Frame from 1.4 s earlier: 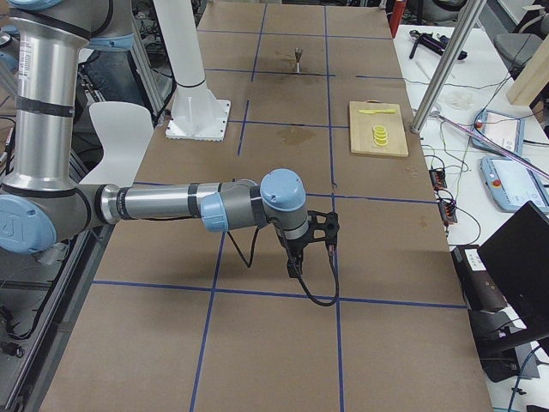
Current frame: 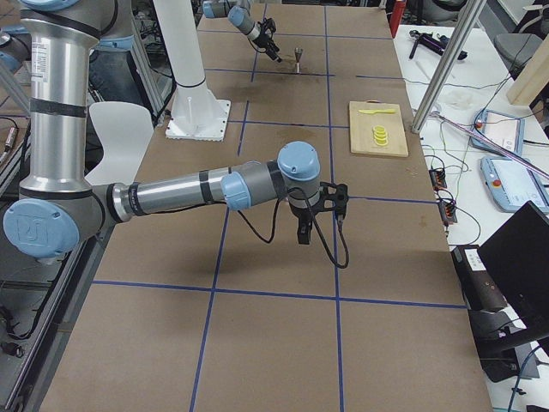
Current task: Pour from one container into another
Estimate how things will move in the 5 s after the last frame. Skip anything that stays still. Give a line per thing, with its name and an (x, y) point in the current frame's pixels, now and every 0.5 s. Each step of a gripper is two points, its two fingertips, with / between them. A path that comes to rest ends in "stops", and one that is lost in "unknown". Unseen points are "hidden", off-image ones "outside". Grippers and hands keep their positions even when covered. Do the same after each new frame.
robot's left gripper: (280, 53)/(282, 63) (286, 56)/(288, 66) (292, 59)/(295, 69) (298, 55)/(302, 64) (300, 59)/(303, 68) (300, 61)/(304, 70) (301, 62)/(304, 69) (303, 63)/(304, 68) (304, 63)/(305, 65) (307, 56)/(307, 59) (310, 56)/(310, 58)
robot's right gripper: (310, 211)/(307, 240) (309, 187)/(304, 214) (305, 179)/(300, 203) (301, 177)/(295, 201) (299, 181)/(292, 204) (294, 176)/(289, 198) (292, 170)/(288, 192) (292, 166)/(289, 186) (291, 163)/(288, 184) (289, 165)/(288, 185) (289, 170)/(289, 189)

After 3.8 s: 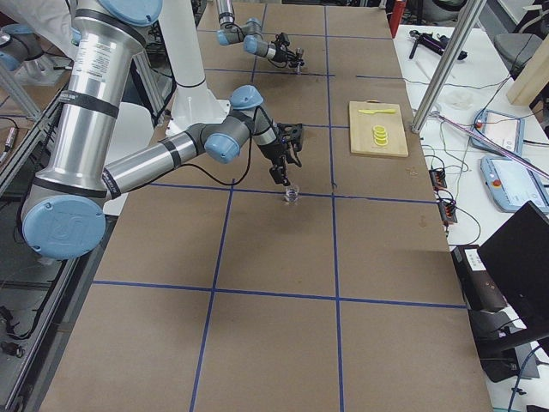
robot's right gripper: (292, 164)/(288, 185) (290, 163)/(288, 183) (290, 168)/(289, 188) (288, 172)/(288, 190) (289, 177)/(290, 195) (292, 181)/(292, 198) (294, 183)/(295, 200) (296, 185)/(297, 201) (298, 187)/(298, 201) (299, 190)/(300, 199) (304, 184)/(305, 193)

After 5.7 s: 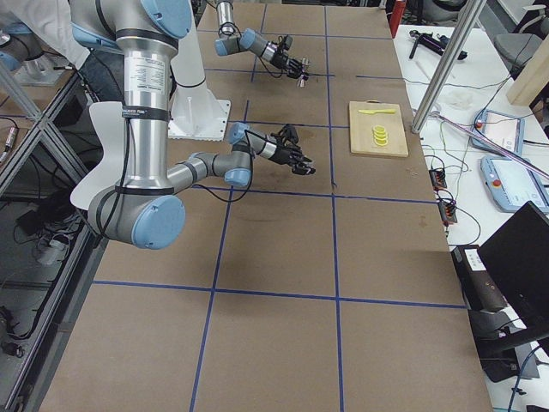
small clear glass cup: (307, 166) (315, 148) (318, 134) (314, 119) (308, 111) (305, 108) (305, 102) (307, 98) (308, 95) stops
steel jigger: (304, 73) (297, 84) (293, 91) hidden hidden (290, 104) stops
robot's left gripper: (309, 78)/(309, 80) (303, 91)/(301, 93) (297, 100)/(295, 102) (296, 104)/(293, 106) (298, 111)/(295, 112) (299, 113)/(296, 114) stops
robot's right gripper: (312, 163)/(315, 171) (319, 143)/(323, 151) (322, 133)/(328, 139) (318, 118)/(325, 122) (308, 110)/(316, 112) (306, 111)/(315, 112) (307, 104)/(316, 104) (307, 103)/(316, 102) (309, 98)/(318, 95) (311, 96)/(320, 92) (311, 96)/(320, 91)

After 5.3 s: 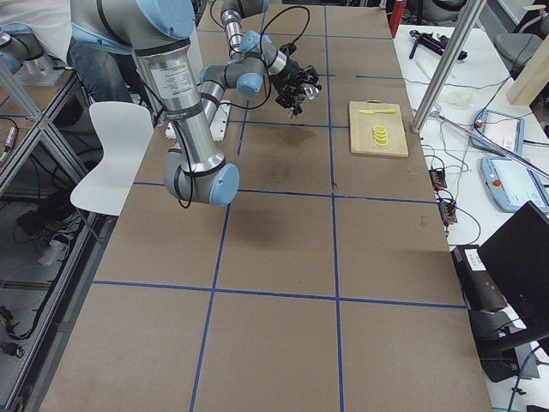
small clear glass cup: (311, 90) (311, 89) (310, 86) (310, 84) (310, 82) (310, 81) (310, 81) (311, 83) (317, 93) (323, 103) (319, 128)
steel jigger: (294, 105) (295, 105) (295, 105) (295, 105) (295, 105) (295, 105) (296, 104) (298, 103) (300, 100) (303, 97) (312, 80)
robot's left gripper: (301, 114)/(298, 116) (302, 114)/(298, 116) (302, 115)/(298, 116) (302, 115)/(298, 116) (302, 115)/(299, 116) (302, 115)/(299, 116) (303, 114)/(299, 116) (304, 113)/(301, 115) (306, 112)/(303, 113) (309, 107)/(306, 108) (316, 93)/(313, 95)
robot's right gripper: (312, 96)/(321, 90) (313, 96)/(322, 88) (311, 95)/(320, 87) (312, 90)/(320, 81) (313, 88)/(321, 78) (313, 88)/(320, 78) (311, 88)/(319, 79) (314, 85)/(322, 78) (324, 90)/(332, 85) (325, 104)/(333, 104) (321, 130)/(328, 134)

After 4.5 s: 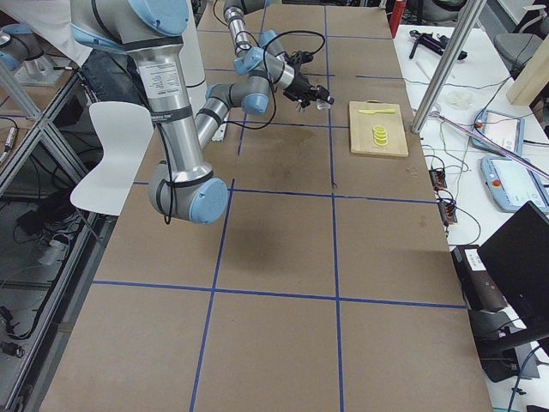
small clear glass cup: (323, 102) (320, 127) (316, 153) (312, 168) (310, 174) (310, 177) (309, 179) (307, 178) (304, 176) stops
steel jigger: (303, 98) (312, 80) (321, 63) (323, 48) (319, 44) (311, 46) (304, 49) (301, 53) (298, 58) stops
robot's left gripper: (309, 107)/(306, 108) (316, 94)/(313, 95) (327, 71)/(325, 73) (330, 51)/(329, 53) (325, 45)/(325, 47) (319, 45)/(319, 47) (309, 53)/(309, 55) (305, 58)/(305, 60) (302, 63)/(302, 65) (302, 63)/(301, 66) (301, 62)/(300, 69)
robot's right gripper: (325, 104)/(333, 103) (321, 129)/(328, 133) (320, 149)/(325, 156) (317, 167)/(318, 177) (317, 174)/(316, 185) (318, 181)/(315, 193) (316, 179)/(313, 191) (312, 177)/(309, 188) (309, 176)/(306, 187) stops

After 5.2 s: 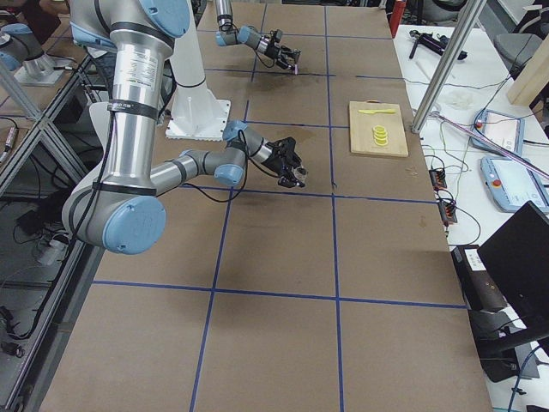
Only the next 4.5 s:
small clear glass cup: (300, 174) (299, 176) (298, 178) (295, 180) (290, 183) (287, 186) stops
robot's left gripper: (299, 62)/(297, 71) (294, 64)/(290, 73) (288, 64)/(283, 73) (283, 61)/(276, 69) (280, 54)/(273, 60) (281, 51)/(274, 57) (283, 49)/(275, 55) (284, 49)/(276, 54) (283, 47)/(276, 51) (283, 44)/(275, 47)
robot's right gripper: (307, 175)/(305, 186) (306, 176)/(304, 187) (305, 177)/(303, 188) (303, 179)/(301, 189) (298, 181)/(295, 192) (294, 184)/(292, 194) (294, 183)/(292, 195) (293, 180)/(290, 198) (291, 175)/(288, 193) (283, 168)/(280, 186)

